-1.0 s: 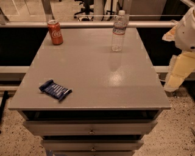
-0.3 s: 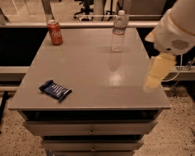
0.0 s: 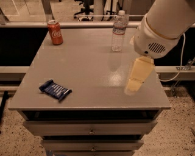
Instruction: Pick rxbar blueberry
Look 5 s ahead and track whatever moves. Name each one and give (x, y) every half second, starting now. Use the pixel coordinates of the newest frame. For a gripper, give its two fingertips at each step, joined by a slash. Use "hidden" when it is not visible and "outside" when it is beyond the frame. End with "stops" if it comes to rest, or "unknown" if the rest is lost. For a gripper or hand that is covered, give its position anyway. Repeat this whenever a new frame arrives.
blue rxbar blueberry bar: (55, 90) (55, 90) (55, 90) (55, 90) (55, 90) (55, 90) (55, 90) (55, 90) (56, 90) (57, 88) (57, 87)
robot gripper: (129, 93)/(131, 42) (124, 93)/(126, 44) (109, 94)/(114, 48) (91, 95)/(99, 54) (73, 97)/(84, 59) (58, 99)/(71, 65) (50, 103)/(64, 70) (49, 101)/(62, 77) (52, 95)/(59, 85) (53, 94)/(59, 84) (54, 92)/(60, 83)

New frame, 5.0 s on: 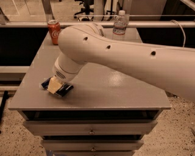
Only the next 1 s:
blue rxbar blueberry bar: (57, 87) (59, 73) (62, 55)
robot gripper: (54, 92)/(60, 83) (55, 78)/(62, 69) (58, 59)/(64, 51)

